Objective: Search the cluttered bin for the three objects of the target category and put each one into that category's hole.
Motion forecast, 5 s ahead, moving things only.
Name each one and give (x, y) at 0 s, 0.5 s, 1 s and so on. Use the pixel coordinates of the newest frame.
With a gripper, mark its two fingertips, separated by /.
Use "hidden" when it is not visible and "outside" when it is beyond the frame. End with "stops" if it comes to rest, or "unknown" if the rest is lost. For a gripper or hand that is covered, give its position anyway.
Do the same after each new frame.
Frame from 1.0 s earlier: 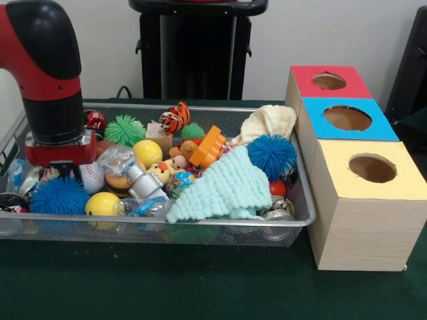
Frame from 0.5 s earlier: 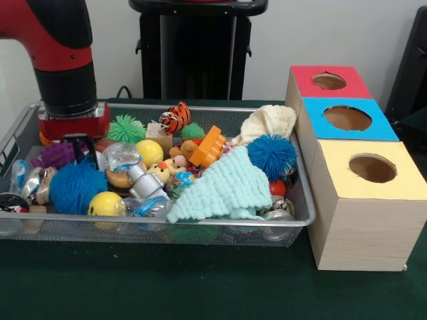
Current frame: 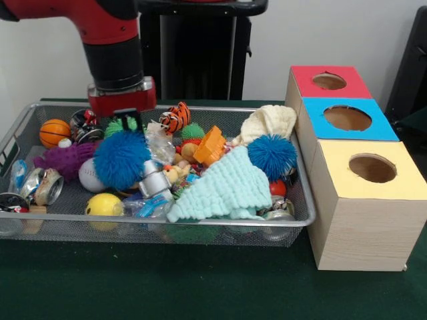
blue spiky ball: (122, 159) (154, 156) (179, 155) (174, 160) (160, 165) (141, 171) (125, 181) (127, 182) (127, 180) stops
yellow smiley ball: (105, 211) (93, 214) (84, 216) (84, 216) (83, 216) (81, 217) (52, 216) (45, 217) (45, 217) (49, 216) (52, 216)
white baseball: (95, 175) (95, 176) (94, 177) (93, 178) (84, 179) (75, 180) (73, 172) (73, 168) (72, 168) (77, 170) (80, 171)
toy hamburger: (128, 177) (130, 177) (132, 177) (131, 178) (121, 182) (108, 189) (82, 194) (75, 195) (75, 195) (81, 195) (86, 195)
silver toy robot: (154, 181) (162, 184) (167, 186) (167, 186) (166, 187) (165, 187) stops
crushed clear plastic bottle: (157, 145) (164, 138) (169, 132) hidden (170, 132) stops
yellow ball: hidden hidden (144, 154) (141, 154) (133, 152) hidden (137, 156) stops
brown toy football: (107, 152) (107, 153) (108, 153) (106, 154) (100, 155) (93, 155) hidden hidden hidden hidden (96, 153)
purple spiky toy: (65, 159) (64, 159) (64, 159) (63, 159) (61, 157) (58, 153) (53, 150) (52, 148) (51, 148) (54, 148) (56, 148)
gripper: (130, 150)/(130, 150) (177, 141)/(177, 141) (188, 150)/(188, 150) (177, 168)/(177, 168) (168, 173)/(168, 173) (135, 183)/(135, 183) (105, 192)/(105, 192) (104, 192)/(98, 193) (112, 189)/(89, 192) (120, 167)/(96, 170) (148, 114)/(118, 116)

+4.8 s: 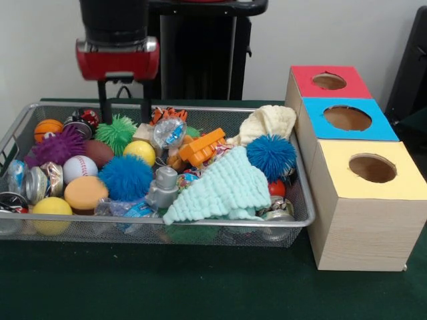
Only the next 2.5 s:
gripper: (143, 118)/(114, 119) (196, 118)/(168, 120) (236, 144)/(212, 146) (242, 144)/(220, 146) (240, 148)/(219, 150) (241, 153)/(221, 153)

